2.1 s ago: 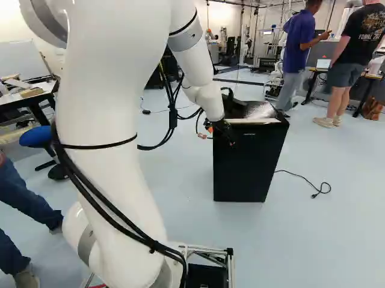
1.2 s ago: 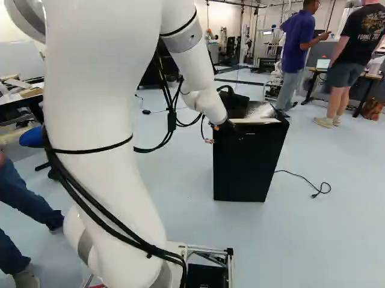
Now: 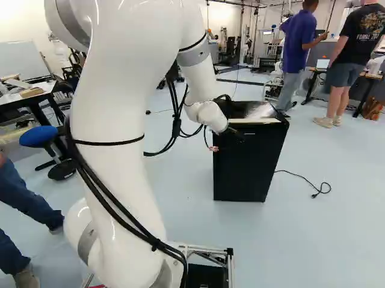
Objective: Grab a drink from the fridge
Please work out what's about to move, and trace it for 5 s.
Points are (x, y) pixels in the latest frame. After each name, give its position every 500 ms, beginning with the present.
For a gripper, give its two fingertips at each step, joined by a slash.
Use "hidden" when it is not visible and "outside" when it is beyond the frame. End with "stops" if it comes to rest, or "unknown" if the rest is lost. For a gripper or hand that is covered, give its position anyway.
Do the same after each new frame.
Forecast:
robot's right gripper: (221, 134)/(243, 140) (221, 133)/(242, 139) (221, 132)/(242, 138) (220, 134)/(242, 141) (215, 135)/(238, 142) (209, 124)/(232, 129) (207, 111)/(229, 115) (207, 107)/(228, 110) (208, 105)/(228, 108) (212, 104)/(232, 106) (216, 104)/(229, 106)

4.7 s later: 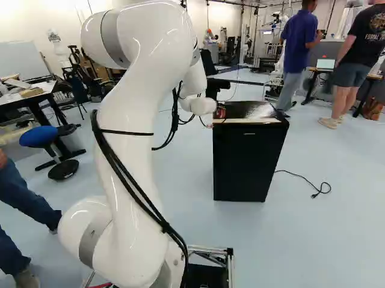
red soda can: (221, 110) (220, 107) (220, 105) (220, 101) (219, 100) (216, 101) (209, 106) (200, 112) (191, 124) (183, 134) (181, 138)
robot's right gripper: (212, 103)/(232, 106) (219, 103)/(227, 105) (219, 98)/(227, 99) (219, 92)/(227, 93) (219, 92)/(227, 93) (215, 94)/(223, 94) (208, 97)/(217, 98) (198, 105)/(207, 105) (188, 116)/(198, 116) (181, 126)/(191, 126) (177, 133)/(187, 133)

